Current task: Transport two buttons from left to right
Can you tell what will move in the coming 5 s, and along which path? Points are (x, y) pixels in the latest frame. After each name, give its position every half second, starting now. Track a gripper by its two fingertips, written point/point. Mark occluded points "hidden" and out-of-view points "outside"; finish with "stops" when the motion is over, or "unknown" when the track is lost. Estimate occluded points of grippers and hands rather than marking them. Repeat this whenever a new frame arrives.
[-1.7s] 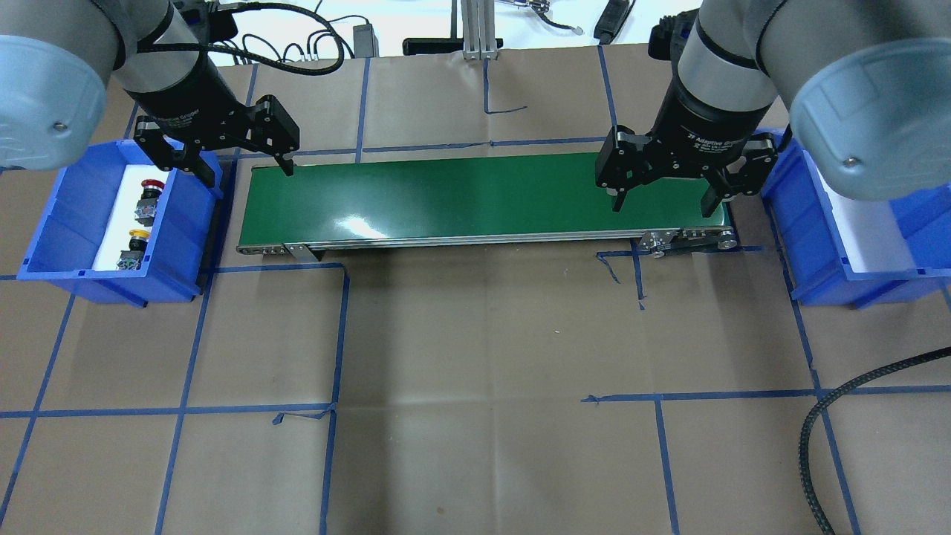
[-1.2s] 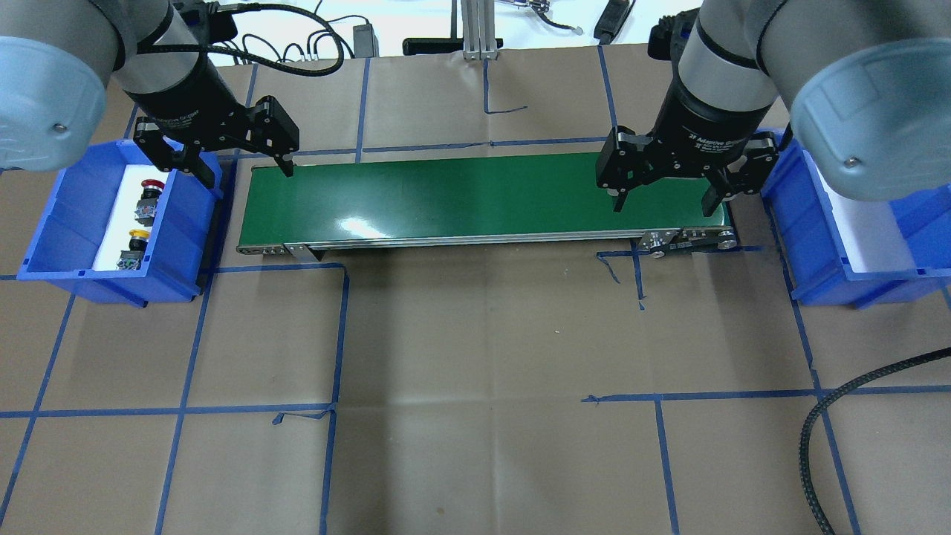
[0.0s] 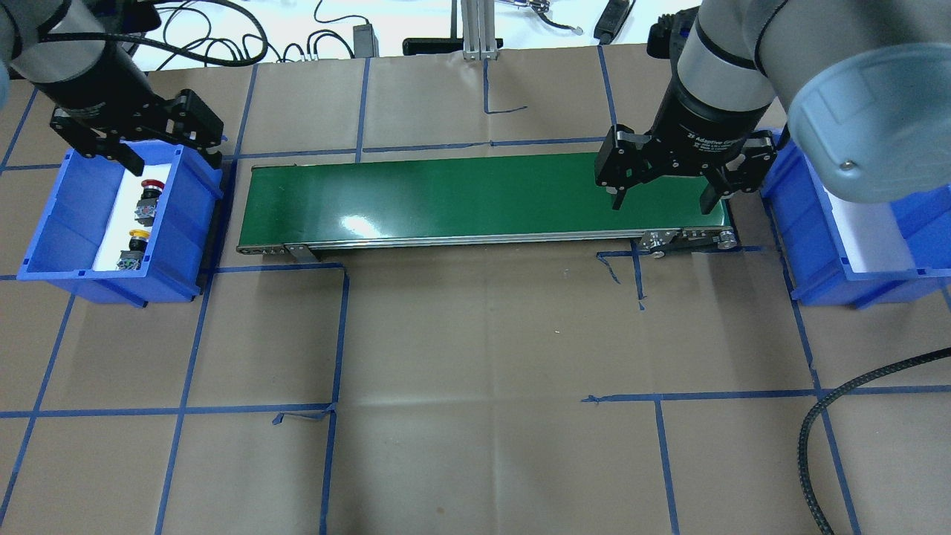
yellow-capped push button: (134, 248) (134, 248) (134, 248) (134, 248) (134, 248) (133, 248) (131, 248) (130, 248) (107, 233) (76, 210) (112, 196)
robot's left gripper: (143, 169)/(215, 163) (41, 187)/(108, 184) outside/(61, 207) (38, 215)/(93, 214) (78, 236)/(129, 236) (101, 250)/(150, 250) (110, 255)/(159, 255) (124, 254)/(153, 254) (105, 231)/(128, 232) (64, 211)/(90, 211) (97, 195)/(123, 194)

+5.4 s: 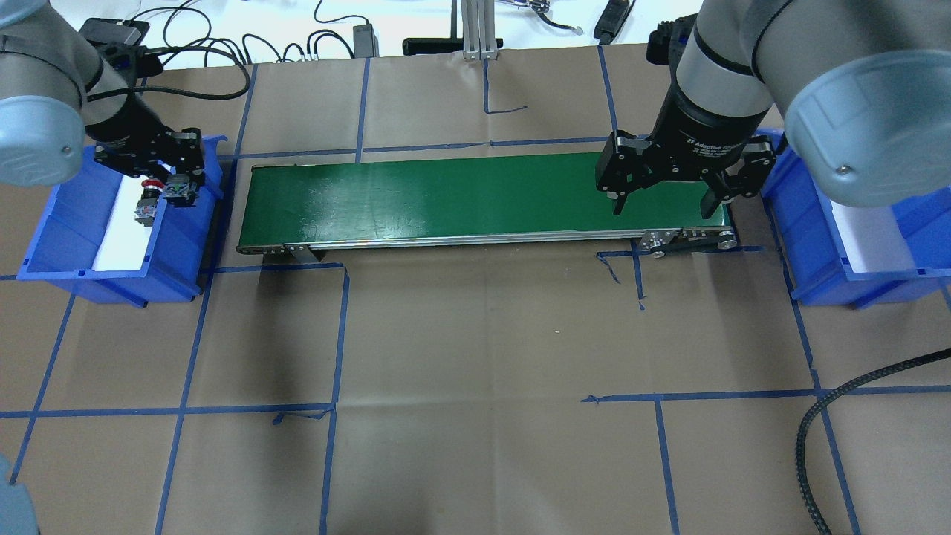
yellow-capped push button: (183, 180) (258, 187) (297, 194) (306, 195) (321, 194) (335, 193) (348, 193) (361, 192) (376, 192) (389, 192) (403, 191)
robot's left gripper: (173, 184)/(199, 180) (258, 190)/(283, 185) (287, 194)/(310, 190) (277, 192)/(317, 185) (253, 174)/(308, 164) (218, 166)/(282, 155) (188, 148)/(253, 137) (125, 152)/(188, 144) (67, 154)/(126, 152) (63, 160)/(117, 159) (88, 173)/(139, 173)

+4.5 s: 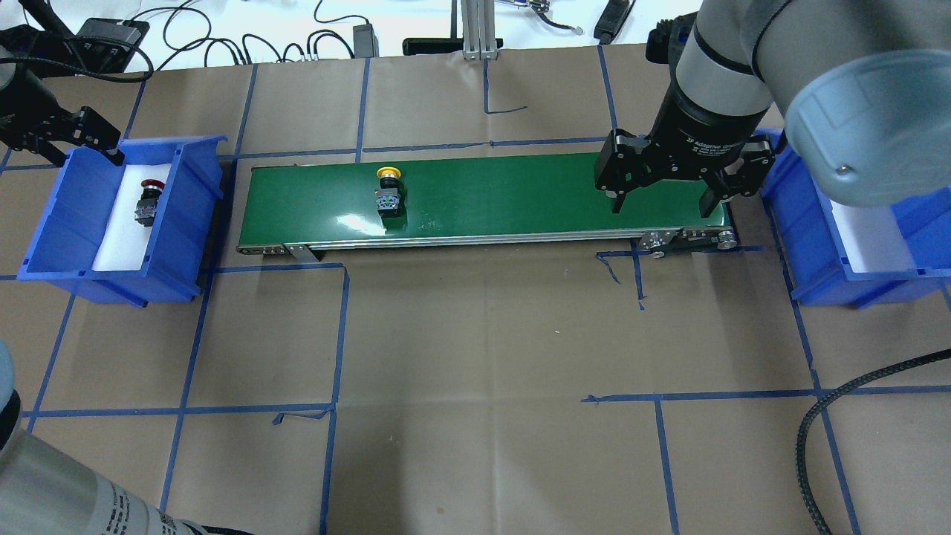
yellow-capped push button: (389, 192) (403, 191) (417, 190) (430, 190) (444, 189) (459, 189) (472, 187) (486, 187) (501, 186) (516, 185) (531, 184)
red-capped push button: (149, 202) (149, 202) (149, 202) (145, 197) (139, 190) (131, 182) (97, 165) (115, 158) (205, 164) (259, 174) (285, 188)
robot's left gripper: (63, 160)/(118, 159) (88, 173)/(139, 173) (115, 194)/(163, 194) (126, 205)/(173, 204) (142, 206)/(165, 206) (121, 185)/(143, 185) (76, 166)/(101, 166) (112, 157)/(137, 159) (210, 157)/(234, 160) (261, 183)/(284, 185) (282, 194)/(303, 196)
robot's right gripper: (617, 206)/(698, 211) (617, 206)/(698, 211) (617, 207)/(698, 212) (618, 207)/(698, 212) (617, 207)/(698, 212) (619, 202)/(700, 207) (619, 193)/(699, 199) (607, 164)/(682, 170) (593, 139)/(662, 145) (582, 136)/(644, 143) (581, 142)/(641, 148)

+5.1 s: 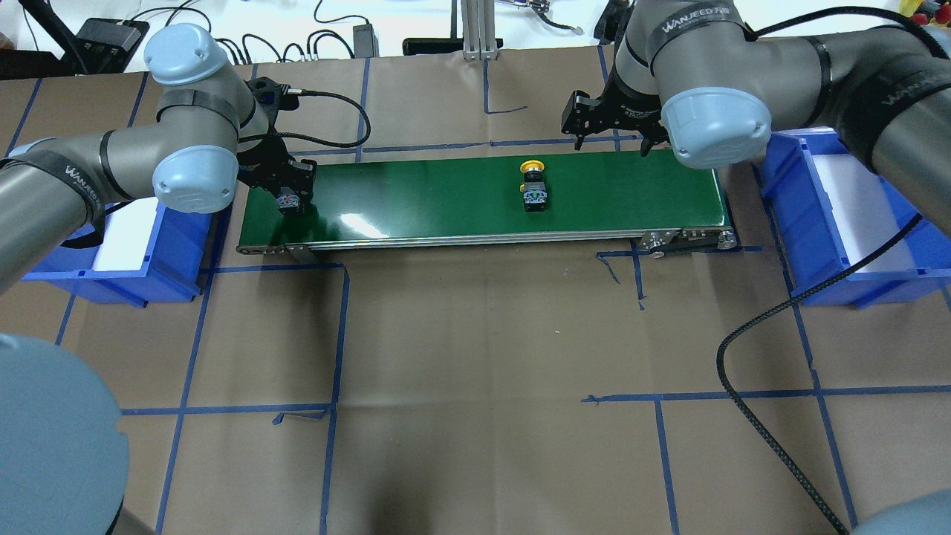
yellow-capped push button: (533, 184) (548, 184) (562, 184) (577, 183) (592, 183) (610, 184) (659, 169) (757, 159) (866, 166) (892, 196) (869, 233)
red-capped push button: (290, 190) (299, 192) (312, 193) (328, 192) (342, 190) (356, 190) (371, 189) (385, 188) (399, 188) (413, 187) (427, 187)
robot's left gripper: (283, 195)/(304, 196) (281, 191)/(310, 193) (256, 174)/(309, 179) (219, 162)/(281, 165) (207, 166)/(277, 170) stops
robot's right gripper: (581, 142)/(641, 149) (584, 144)/(644, 151) (587, 154)/(646, 161) (581, 162)/(637, 169) (578, 165)/(631, 172) (591, 178)/(623, 182) (633, 169)/(653, 171) (762, 125)/(786, 126) (886, 140)/(910, 139) (869, 194)/(890, 192) (847, 228)/(867, 227)

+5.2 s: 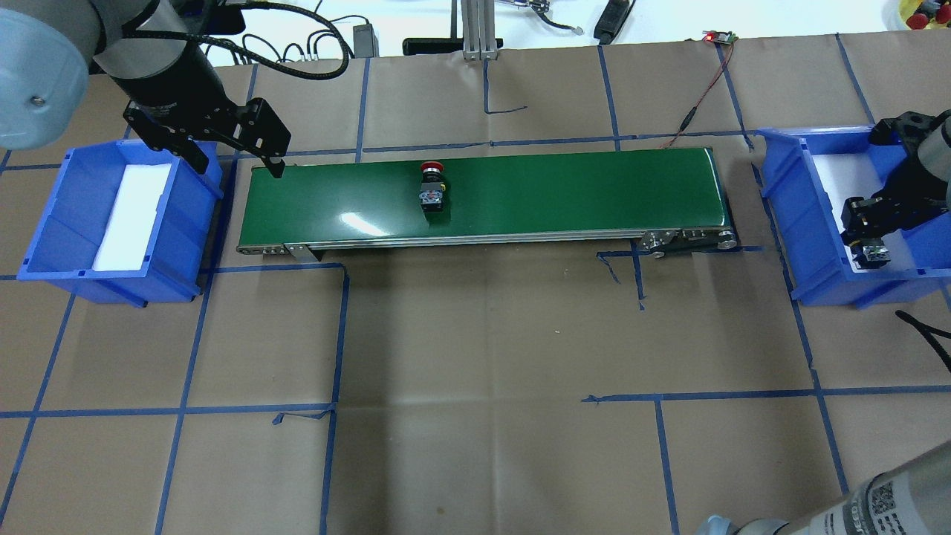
red-capped push button: (432, 186) (447, 186) (461, 185) (475, 184) (490, 183) (503, 183) (517, 183) (530, 183) (544, 182) (557, 182) (570, 181)
robot's right gripper: (846, 239)/(866, 238) (843, 250)/(864, 250) (837, 244)/(883, 244) (861, 199)/(919, 198) (860, 132)/(929, 130) (778, 99)/(851, 101) (672, 100)/(746, 107) (656, 108)/(729, 115) (650, 118)/(722, 125) (621, 138)/(686, 148) (605, 144)/(663, 153)

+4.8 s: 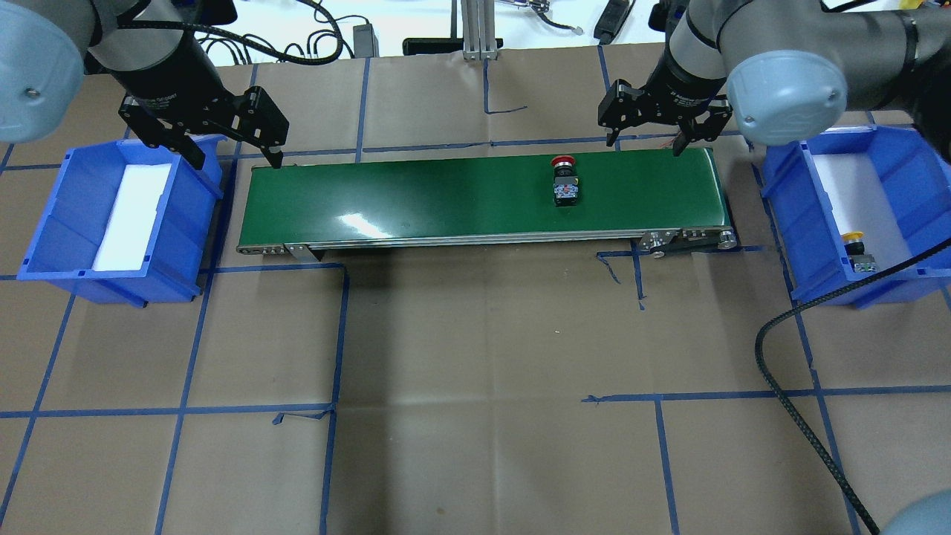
red-capped push button: (565, 181) (578, 180) (592, 180) (606, 180) (619, 180) (710, 140) (802, 124) (891, 117) (868, 150) (850, 176) (843, 181)
robot's right gripper: (611, 140)/(672, 150) (596, 151)/(652, 160) (584, 158)/(637, 166) (582, 175)/(632, 182) (603, 188)/(628, 190) (680, 150)/(706, 151) (816, 98)/(846, 97) (871, 125)/(898, 123) (854, 162)/(879, 159) (829, 186)/(853, 184) (825, 190)/(849, 189)

